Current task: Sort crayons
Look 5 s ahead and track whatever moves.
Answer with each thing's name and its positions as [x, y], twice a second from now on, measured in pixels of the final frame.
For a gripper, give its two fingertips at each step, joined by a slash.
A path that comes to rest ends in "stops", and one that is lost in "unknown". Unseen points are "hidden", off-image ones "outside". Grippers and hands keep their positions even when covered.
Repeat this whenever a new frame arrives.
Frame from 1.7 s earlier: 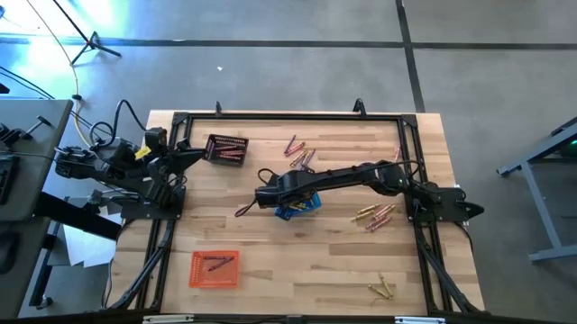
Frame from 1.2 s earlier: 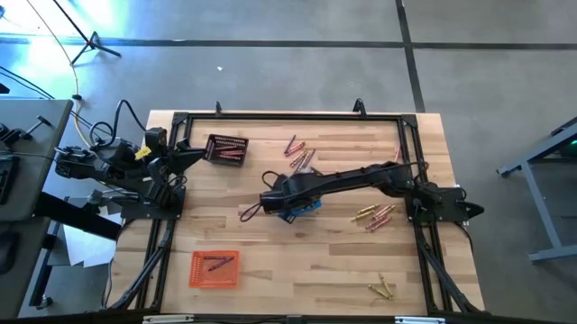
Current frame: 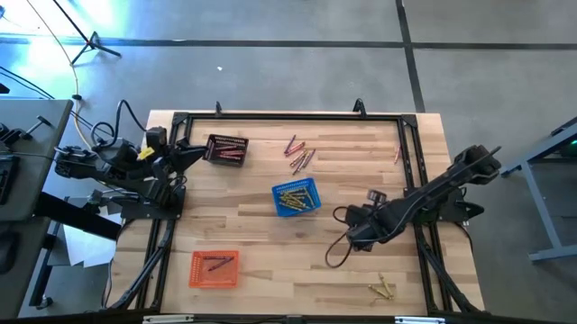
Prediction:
yellow crayon: hidden hidden hidden hidden hidden hidden [395, 231] [398, 233] [404, 236] [410, 238] [412, 239]
pink crayon: hidden hidden hidden hidden [376, 222] hidden hidden hidden hidden [406, 266] [406, 266]
pink crayon: hidden hidden hidden hidden [380, 224] hidden hidden hidden hidden [411, 269] [411, 269]
robot's left gripper: [209, 149]/[207, 152] [222, 156]/[219, 160] [228, 152]/[227, 156] [222, 142]/[221, 147] [214, 144]/[212, 149] [217, 146]/[215, 150] [216, 143]/[215, 147] stops
robot's right gripper: [360, 221]/[361, 216] [360, 227]/[360, 222] [354, 224]/[353, 219] [352, 221]/[351, 217] [354, 223]/[353, 218] [359, 224]/[359, 219] [358, 222]/[358, 222] [348, 220]/[348, 220] [299, 199]/[299, 199] [287, 197]/[287, 197] [304, 199]/[304, 193]

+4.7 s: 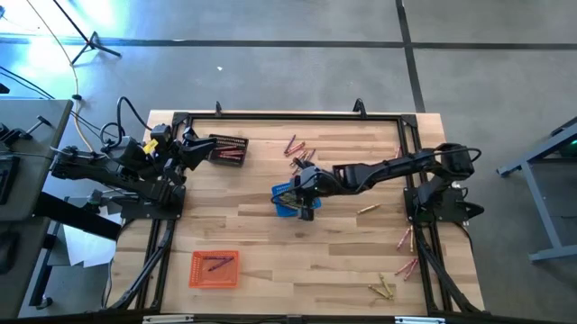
yellow crayon: [368, 209] hidden hidden hidden hidden hidden hidden [296, 201] stops
robot's left gripper: [216, 140]/[214, 145] [216, 140]/[214, 145] [216, 140]/[214, 145] [215, 137]/[214, 141] [215, 137]/[214, 141] [215, 137]/[214, 141] [215, 137]/[214, 141] [216, 137]/[215, 141] [216, 138]/[215, 142] [215, 132]/[215, 135] [211, 123]/[211, 126]
robot's right gripper: [287, 196]/[287, 193] [333, 201]/[334, 195] [368, 212]/[367, 206] [364, 216]/[363, 211] [365, 214]/[364, 213] [350, 206]/[350, 205] [294, 191]/[294, 190] [293, 191]/[293, 185] [337, 225]/[340, 220] [377, 242]/[382, 239] [387, 250]/[394, 250]

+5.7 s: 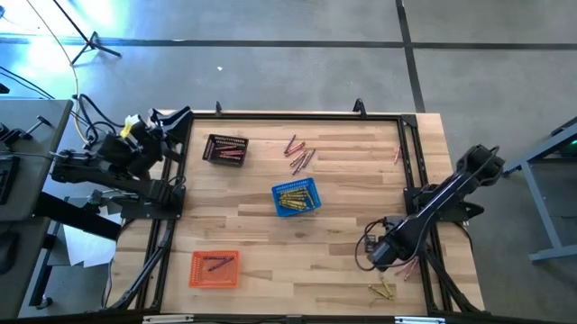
pink crayon: hidden hidden hidden hidden hidden hidden [305, 157] [277, 147] [246, 143] [227, 147] [222, 153]
robot's left gripper: [190, 108]/[192, 112] [181, 104]/[183, 108] [178, 101]/[181, 105] [173, 98]/[176, 101] [173, 97]/[176, 100] [178, 101]/[180, 104] [202, 120]/[204, 124] [207, 131]/[207, 135] [188, 127]/[184, 132] stops
robot's right gripper: [389, 250]/[395, 250] [400, 242]/[407, 242] [400, 240]/[407, 240] [394, 237]/[400, 237] [390, 238]/[391, 238] [355, 221]/[355, 221] [325, 174]/[325, 174] [279, 148]/[280, 148] [240, 137]/[240, 137] [232, 139]/[232, 139] [233, 146]/[238, 142]

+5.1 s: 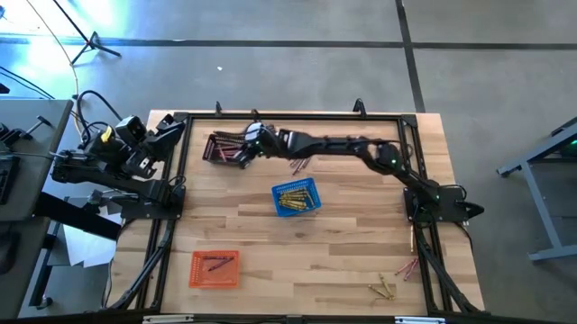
robot's left gripper: [184, 127]/[181, 132] [184, 117]/[183, 122] [183, 107]/[183, 111] [185, 108]/[185, 112] [186, 108]/[186, 112] [187, 109]/[187, 113] [193, 111]/[193, 115] [200, 114]/[201, 118] stops
robot's right gripper: [240, 145]/[244, 141] [305, 148]/[308, 143] [303, 154]/[301, 151] [305, 153]/[304, 150] [315, 167]/[314, 164] [328, 163]/[327, 161] [313, 156]/[311, 154] [313, 158]/[310, 156] [312, 158]/[309, 156] [311, 161]/[309, 159] [313, 160]/[313, 160]

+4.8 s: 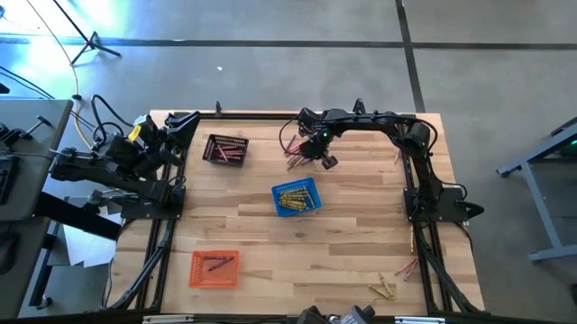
purple crayon: [306, 157] [299, 148] [288, 137] [261, 115] [265, 100] [263, 104] [263, 108] [262, 110] [254, 119] [241, 133] [229, 147]
robot's left gripper: [200, 114]/[201, 117] [200, 114]/[201, 117] [201, 110]/[205, 112] [217, 111]/[222, 118] [229, 105]/[236, 114] [234, 106]/[238, 114] [246, 102]/[252, 110] [259, 101]/[265, 110] [261, 102]/[265, 108] [267, 112]/[267, 112] [235, 127]/[235, 128]
robot's right gripper: [313, 160]/[312, 160] [313, 157]/[313, 156] [287, 138]/[287, 137] [265, 117]/[265, 117] [267, 102]/[267, 102] [265, 109]/[265, 109] [266, 110]/[266, 110] [265, 113]/[265, 113] [264, 116]/[264, 115] [264, 117]/[266, 114] [281, 122]/[286, 113]

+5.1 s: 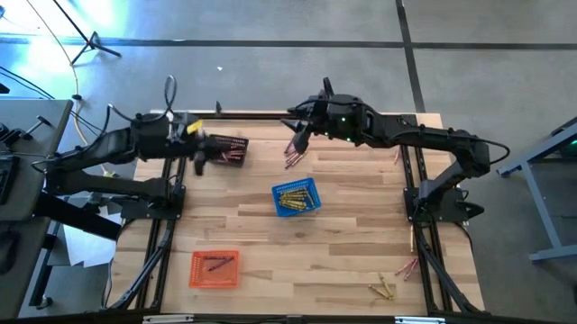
purple crayon: [226, 149] [192, 229] [194, 248] [197, 266] [215, 282] [219, 274] stops
robot's left gripper: [231, 147]/[231, 147] [203, 226]/[203, 227] [209, 247]/[209, 248] [208, 263]/[208, 263] [211, 265]/[213, 268] [228, 248]/[231, 252] [243, 179]/[245, 183] [240, 128]/[243, 131] [231, 117]/[234, 120] [227, 112]/[230, 115] [226, 111]/[230, 114]
robot's right gripper: [282, 120]/[287, 112] [280, 129]/[285, 124] [285, 157]/[289, 150] [304, 173]/[307, 165] [306, 173]/[307, 164] [311, 143]/[315, 136] [317, 153]/[317, 145] [310, 157]/[309, 150] [303, 166]/[300, 159] [298, 164]/[296, 158] [295, 163]/[293, 156]

